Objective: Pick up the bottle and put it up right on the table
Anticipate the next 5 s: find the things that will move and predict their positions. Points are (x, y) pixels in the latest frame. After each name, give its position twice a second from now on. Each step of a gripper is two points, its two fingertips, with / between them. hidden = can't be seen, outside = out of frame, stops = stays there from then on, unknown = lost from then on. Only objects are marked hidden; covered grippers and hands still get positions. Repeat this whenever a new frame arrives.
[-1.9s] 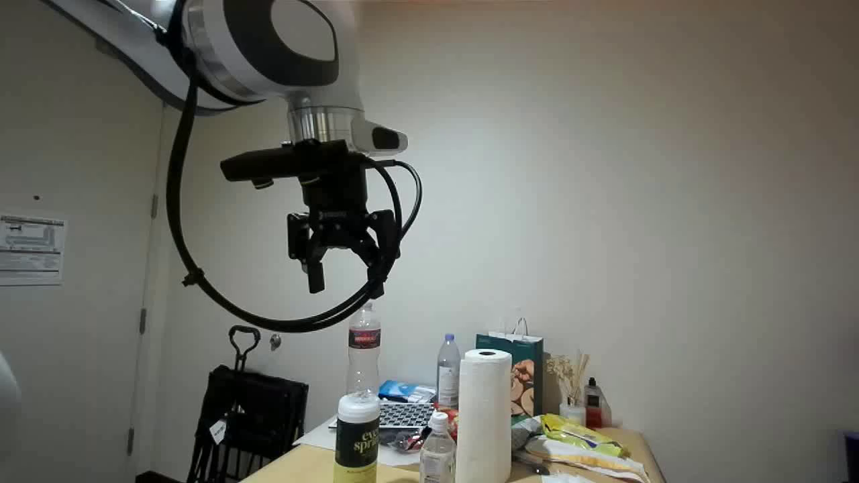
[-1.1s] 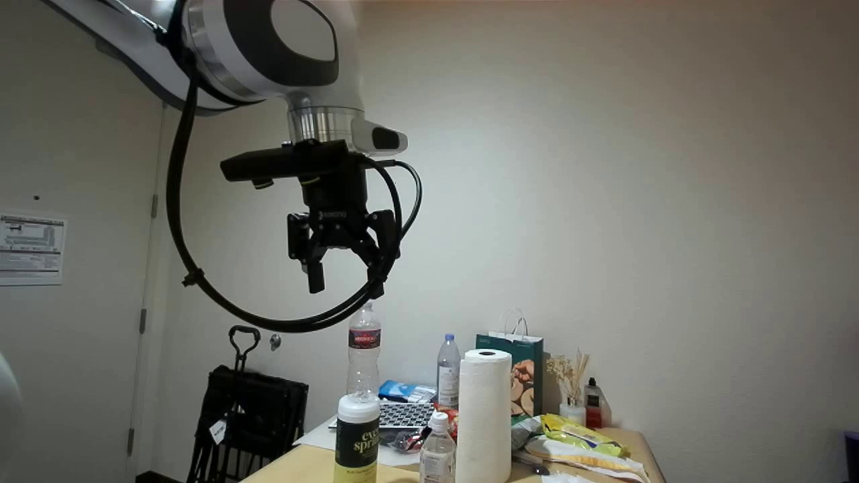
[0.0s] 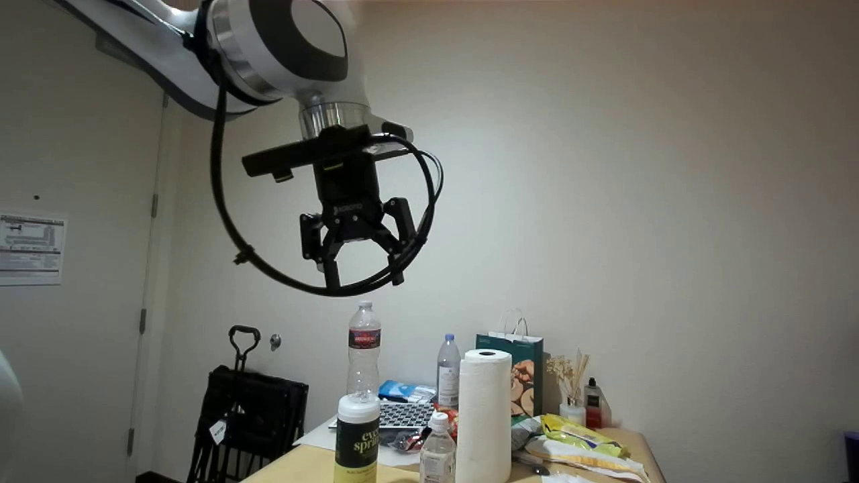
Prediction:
gripper: (396, 285)/(338, 291) (415, 260)/(360, 273) (397, 265)/(345, 268) (395, 280)/(349, 279) (395, 277)/(349, 276) (384, 279)/(341, 278) (373, 286)/(333, 284) (377, 295)/(338, 292) (374, 299)/(334, 296) (371, 306)/(331, 302) (373, 307)/(333, 304)

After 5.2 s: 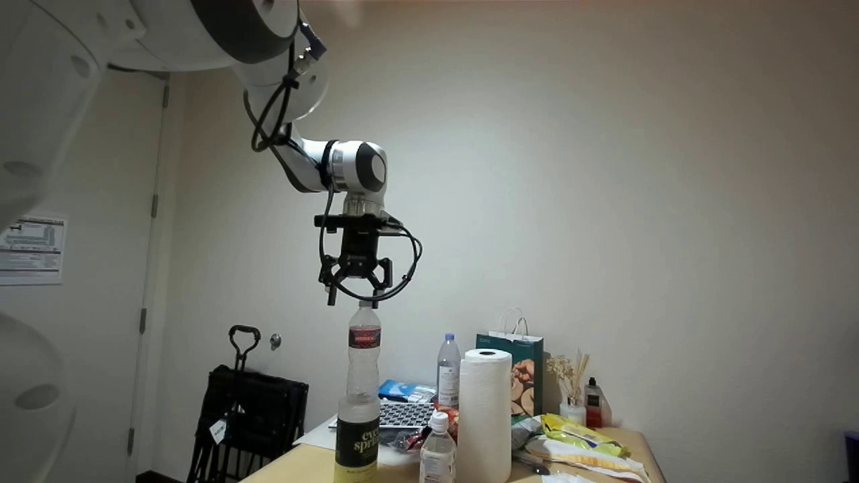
clear plastic bottle with red label: (364, 374) (359, 374) (352, 372) (326, 408) (300, 444) (278, 472) stops
gripper: (373, 309)/(334, 307) (367, 323)/(336, 320) (364, 321)/(344, 319) (363, 315)/(346, 314) (370, 313)/(340, 310) (359, 308)/(319, 303) (335, 308)/(293, 303) (321, 319)/(279, 314) (281, 360)/(239, 352) (275, 367)/(231, 359) (250, 409)/(199, 409)

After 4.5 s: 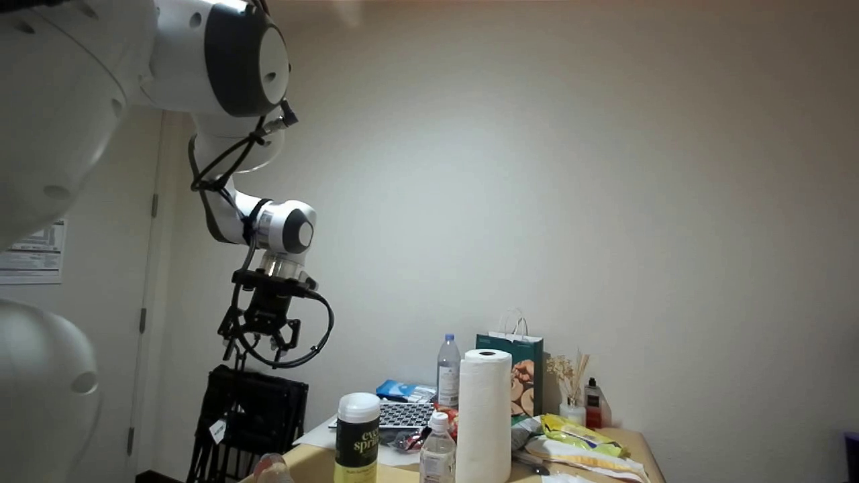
clear plastic bottle with red label: (272, 474) (272, 474) (272, 474) (272, 474) (272, 474) (272, 474) (273, 474) (274, 468) (276, 449) (278, 431) (284, 398)
gripper: (273, 369)/(229, 362) (251, 411)/(200, 412) (261, 422)/(210, 428) (274, 434)/(225, 440) (283, 438)/(236, 446) (290, 449)/(243, 456) (298, 463)/(254, 470) (302, 465)/(260, 472) (299, 469)/(272, 474) (293, 445)/(277, 447) (299, 380)/(284, 382)

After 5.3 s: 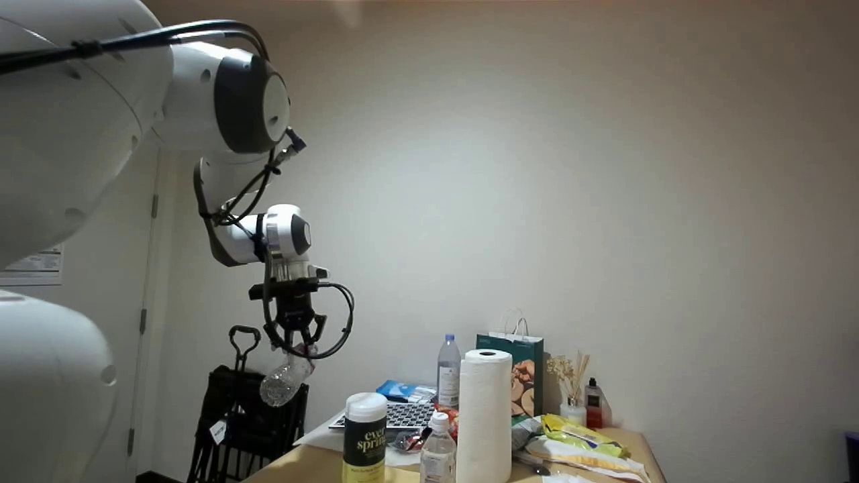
clear plastic bottle with red label: (289, 374) (294, 372) (296, 373) (309, 376) (318, 386) (327, 395) (345, 402) (368, 408) (384, 403) (395, 390) (396, 392)
gripper: (308, 361)/(294, 364) (318, 356)/(305, 358) (318, 356)/(305, 358) (337, 358)/(326, 361) (341, 376)/(335, 380) (346, 376)/(340, 379) (385, 381)/(385, 384) (396, 390)/(401, 391) (398, 372)/(406, 374) (398, 348)/(410, 349) (400, 373)/(409, 373)

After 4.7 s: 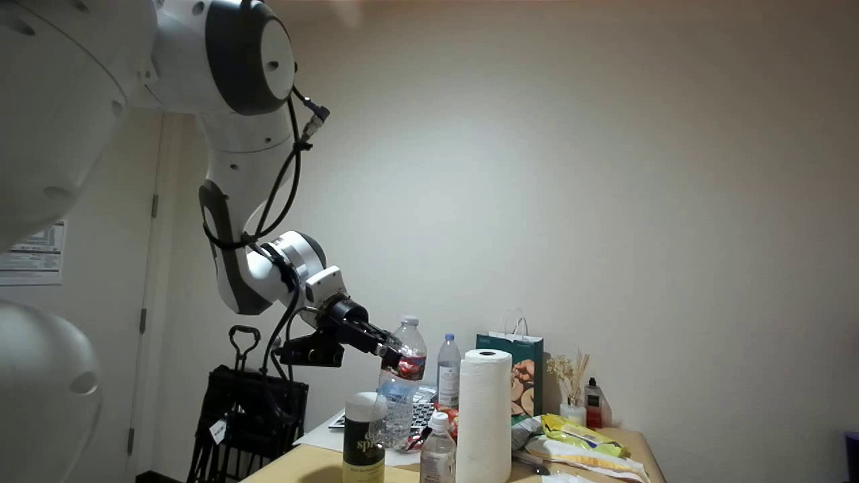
clear plastic bottle with red label: (400, 384) (393, 399) (387, 414) (382, 428) (382, 440) (381, 453) (381, 460) hidden hidden hidden hidden
gripper: (400, 357)/(411, 358) (399, 381)/(408, 381) (392, 393)/(400, 394) (387, 394)/(395, 394) (384, 391)/(389, 392) (380, 387)/(388, 390) (374, 384)/(387, 388) (376, 378)/(390, 382) (376, 375)/(389, 380) (361, 376)/(373, 376) (349, 410)/(371, 414)

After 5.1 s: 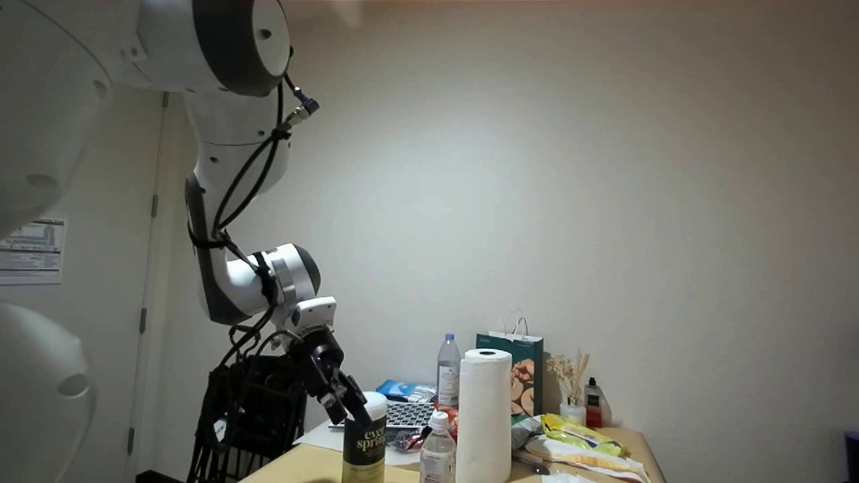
gripper: (345, 418)/(370, 423) (336, 436)/(371, 445) (341, 454)/(365, 458) (338, 449)/(355, 450) (335, 446)/(347, 449) (305, 432)/(325, 437) (254, 464)/(296, 474) (260, 471)/(302, 480) outside outside outside

